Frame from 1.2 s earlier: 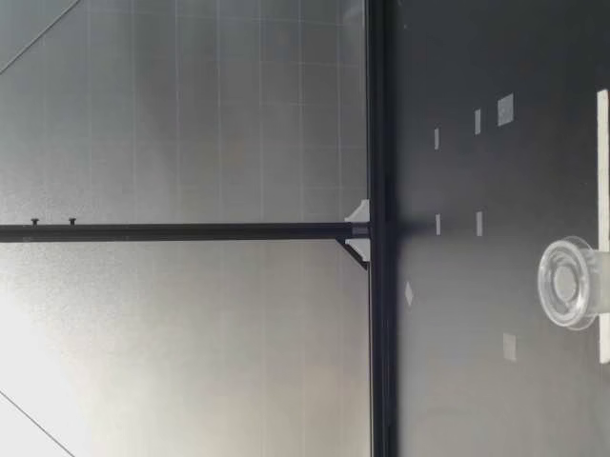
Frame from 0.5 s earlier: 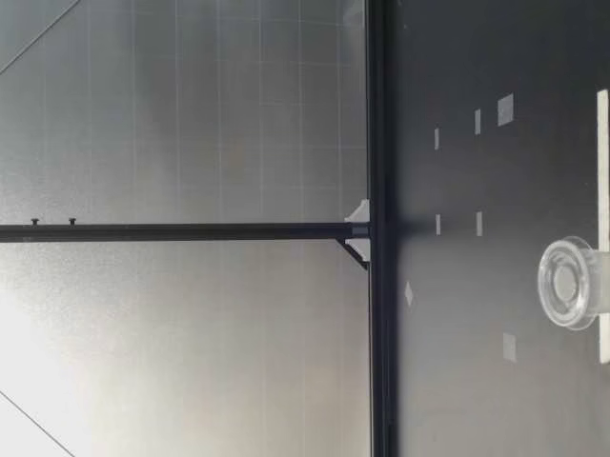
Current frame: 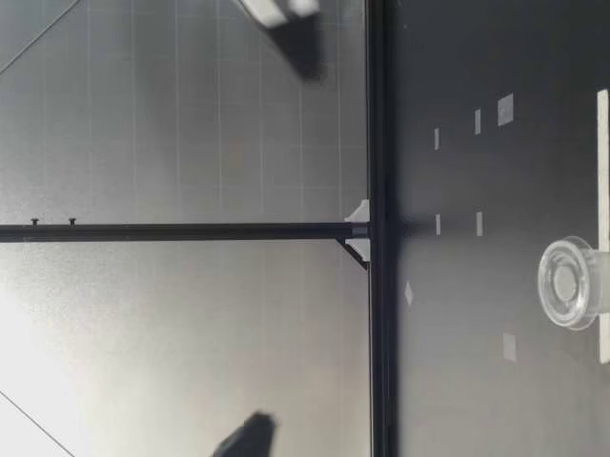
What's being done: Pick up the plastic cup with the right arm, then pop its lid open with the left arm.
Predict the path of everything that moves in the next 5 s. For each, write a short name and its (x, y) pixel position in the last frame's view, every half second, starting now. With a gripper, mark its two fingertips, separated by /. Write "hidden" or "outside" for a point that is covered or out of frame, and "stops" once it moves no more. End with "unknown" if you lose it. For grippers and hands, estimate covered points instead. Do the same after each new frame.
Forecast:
translucent plastic cup: (581, 283) (581, 283) (581, 283) (581, 283) (580, 282) (581, 281) (590, 287) (588, 284) (468, 251) (110, 140) (78, 175)
clear plastic lid: (566, 283) (566, 283) (566, 283) (566, 283) (565, 284) (569, 291) (589, 307) (587, 303) (457, 265) (74, 146) (40, 179)
right gripper: (311, 78)/(318, 74) (413, 132)/(405, 129) (515, 187)/(491, 184) (599, 232)/(565, 229) (608, 246)/(583, 234) (608, 275)/(588, 253) (608, 290)/(587, 270) (608, 289)/(586, 268) (508, 238)/(479, 233) (134, 139)/(158, 161) (108, 186)/(120, 197)
left gripper: (265, 416)/(259, 413) (367, 381)/(361, 376) (470, 345)/(462, 340) (555, 316)/(546, 310) (569, 315)/(559, 308) (579, 318)/(570, 312) (584, 319)/(574, 312) (560, 322)/(550, 315) (446, 328)/(437, 324) outside (89, 341)/(178, 315)

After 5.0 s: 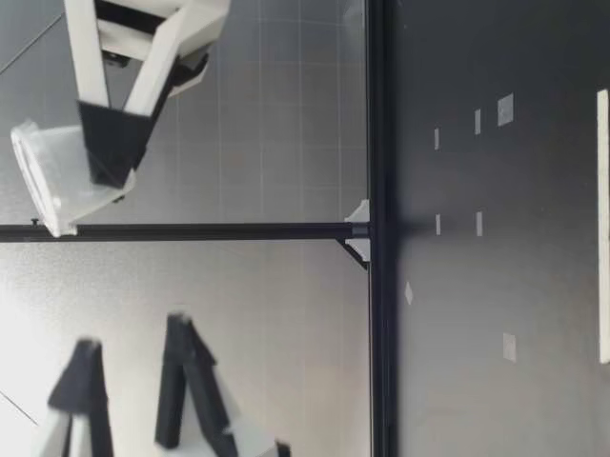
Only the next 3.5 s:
translucent plastic cup: (78, 175) (133, 179) (188, 182) (197, 166) (208, 162) (227, 173) (245, 186) (245, 186)
clear plastic lid: (40, 179) (97, 180) (154, 181) hidden hidden hidden hidden hidden
right gripper: (108, 186)/(120, 197) (167, 199)/(168, 201) (227, 213)/(215, 205) (232, 191)/(235, 195) (239, 183)/(253, 192) (257, 192)/(273, 200) (277, 202)/(290, 208) (277, 202)/(290, 208)
left gripper: (89, 341)/(178, 315) (56, 296)/(165, 275) (23, 250)/(152, 235) (60, 322)/(150, 289) (172, 353)/(210, 317) (280, 350)/(278, 318) (296, 342)/(291, 310) (296, 342)/(291, 310)

